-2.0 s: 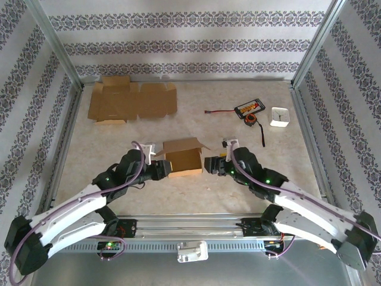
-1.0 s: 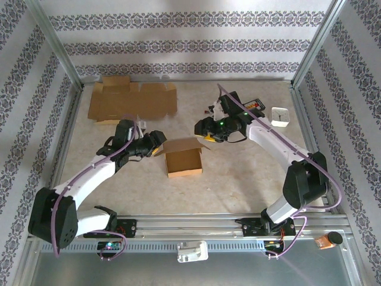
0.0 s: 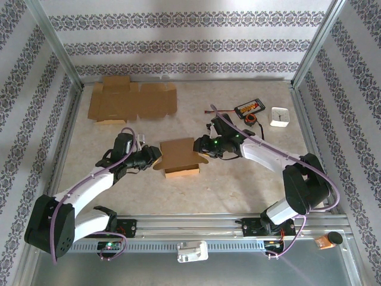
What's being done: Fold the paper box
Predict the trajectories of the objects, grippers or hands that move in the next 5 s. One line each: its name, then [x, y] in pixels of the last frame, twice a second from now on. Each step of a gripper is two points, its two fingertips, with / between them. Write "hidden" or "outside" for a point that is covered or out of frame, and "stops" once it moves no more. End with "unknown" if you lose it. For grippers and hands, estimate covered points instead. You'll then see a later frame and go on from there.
small brown cardboard box: [180, 159] [179, 159] [179, 160] [179, 161] [179, 161] [177, 160] [177, 160] [177, 158] [179, 156] [180, 153] [177, 144]
robot's left gripper: [161, 156]/[163, 154] [157, 161]/[161, 157] [156, 161]/[163, 156] [156, 164]/[165, 160] [160, 160]/[165, 158] [154, 155]/[164, 151] [150, 151]/[161, 148] [150, 154]/[162, 150] [159, 156]/[169, 150] [170, 152]/[174, 147] [167, 144]/[171, 138]
robot's right gripper: [194, 150]/[200, 152] [194, 151]/[203, 154] [191, 157]/[199, 158] [189, 161]/[200, 160] [189, 155]/[196, 156] [188, 154]/[196, 156] [192, 155]/[197, 156] [194, 155]/[196, 155] [197, 152]/[198, 152] [197, 151]/[199, 151] [191, 146]/[205, 139]

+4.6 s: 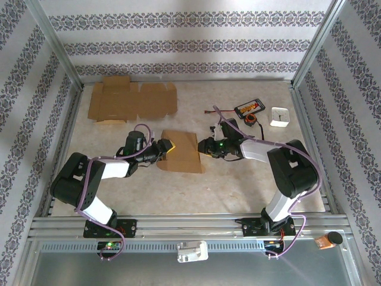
small brown cardboard box: [180, 152] [175, 142] [172, 142] [172, 140] [171, 140] [176, 145] [184, 153] [192, 161] [190, 164] stops
robot's left gripper: [170, 152]/[174, 146] [166, 142]/[170, 136] [163, 142]/[168, 136] [162, 141]/[166, 134] [160, 140]/[164, 133] [135, 124]/[149, 120] [139, 138]/[153, 152] [147, 153]/[159, 172] [149, 154]/[159, 172] [149, 152]/[160, 170] [153, 148]/[165, 155]
robot's right gripper: [197, 150]/[202, 152] [184, 158]/[198, 142] [176, 169]/[181, 147] [171, 157]/[174, 138] [170, 147]/[173, 138] [189, 150]/[191, 140] [196, 160]/[195, 149] [193, 168]/[192, 158] [189, 169]/[188, 157] [188, 159]/[189, 141] [207, 142]/[219, 137]

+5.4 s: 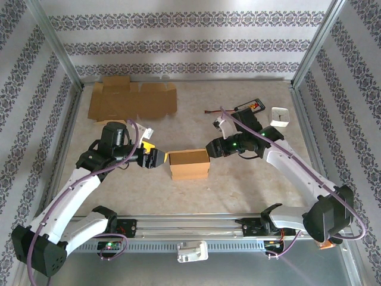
robot's left gripper: [155, 148]/[167, 155] [160, 149]/[171, 159] [162, 150]/[168, 155] [165, 148]/[166, 149] [166, 148]/[167, 148] [168, 146]/[168, 146] [169, 145]/[169, 145] [169, 146]/[169, 146] [170, 145]/[170, 145] [171, 149]/[171, 149] [171, 149]/[171, 149]

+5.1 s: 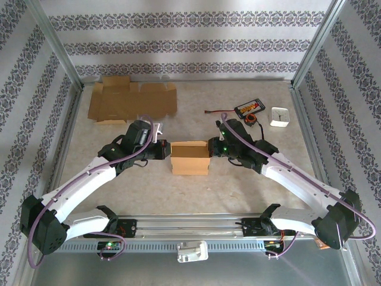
small brown cardboard box: [190, 159] [190, 159] [190, 159] [191, 160] [191, 161] [192, 162] [193, 163] [194, 164] stops
robot's left gripper: [171, 149]/[171, 149] [171, 149]/[171, 149] [172, 149]/[172, 149] [172, 151]/[172, 151] [172, 151]/[172, 151] [173, 152]/[173, 152] [174, 153]/[174, 153] [174, 155]/[174, 155] stops
robot's right gripper: [210, 145]/[210, 145] [209, 143]/[210, 143] [209, 146]/[209, 146] [209, 148]/[210, 148] [210, 150]/[210, 150] [211, 152]/[211, 152] [212, 153]/[214, 153] [213, 159]/[217, 159] stops

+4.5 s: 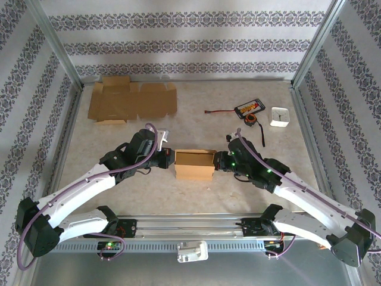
robot's right gripper: [215, 158]/[215, 158] [215, 159]/[216, 159] [214, 160]/[214, 161] [214, 161]/[214, 161] [216, 162]/[216, 162] [216, 162]/[216, 162] [216, 161]/[216, 161] [217, 163]/[217, 163] [219, 163]/[219, 163] [219, 163]/[219, 163] [218, 167]/[224, 168]

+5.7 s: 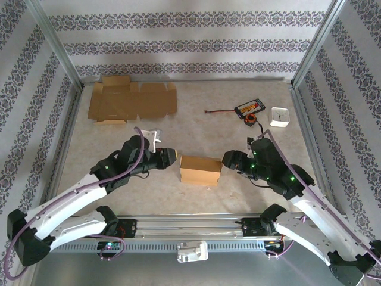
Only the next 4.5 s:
robot's left gripper: [172, 154]/[177, 154] [178, 152]/[183, 150] [180, 157]/[184, 156] [179, 160]/[180, 160] [179, 161]/[180, 161] [174, 164]/[179, 163] [173, 164]/[181, 164] [178, 167]/[179, 167] [170, 171]/[178, 171] [173, 174]/[181, 172]
robot's right gripper: [224, 159]/[234, 164] [219, 158]/[223, 163] [217, 160]/[221, 164] [217, 163]/[219, 165] [217, 165]/[219, 165] [218, 165]/[224, 166] [216, 166]/[221, 169] [217, 166]/[220, 168] [216, 169]/[225, 172] [216, 169]/[219, 170]

